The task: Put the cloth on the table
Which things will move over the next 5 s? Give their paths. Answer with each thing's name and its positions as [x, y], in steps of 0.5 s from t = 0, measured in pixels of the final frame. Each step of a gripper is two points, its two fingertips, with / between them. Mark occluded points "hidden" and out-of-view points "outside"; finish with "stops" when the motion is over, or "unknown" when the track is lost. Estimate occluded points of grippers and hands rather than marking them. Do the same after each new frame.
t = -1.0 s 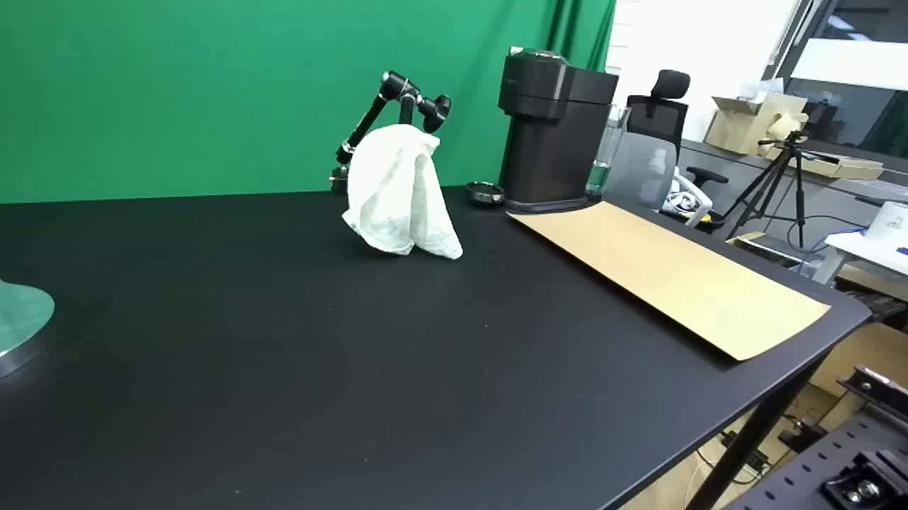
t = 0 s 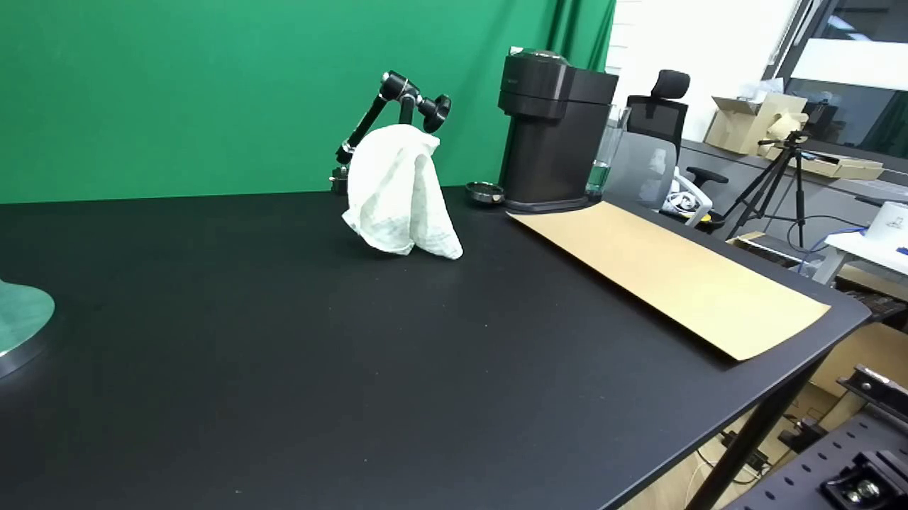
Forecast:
black robot gripper: outside outside outside [480, 61]/[524, 60] [475, 91]/[511, 80] [469, 120]/[499, 100] [457, 138]/[480, 119] [441, 150]/[456, 137] [426, 162]/[433, 156] [428, 154]/[434, 148] [429, 140]/[437, 134]

